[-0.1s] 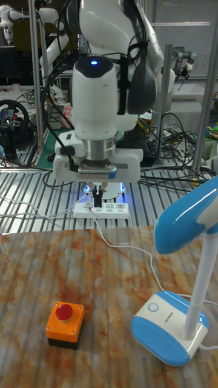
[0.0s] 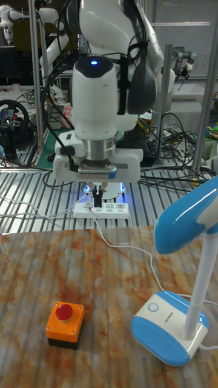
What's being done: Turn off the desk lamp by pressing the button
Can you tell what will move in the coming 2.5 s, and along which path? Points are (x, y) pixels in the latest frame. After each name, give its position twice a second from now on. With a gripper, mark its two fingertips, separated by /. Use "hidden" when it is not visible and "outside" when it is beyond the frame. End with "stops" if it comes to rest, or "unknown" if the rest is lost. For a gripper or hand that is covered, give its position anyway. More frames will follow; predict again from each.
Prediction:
robot gripper: (96, 206)/(100, 206) (97, 202)/(101, 202) (98, 199)/(102, 199) (98, 197)/(102, 197) stops

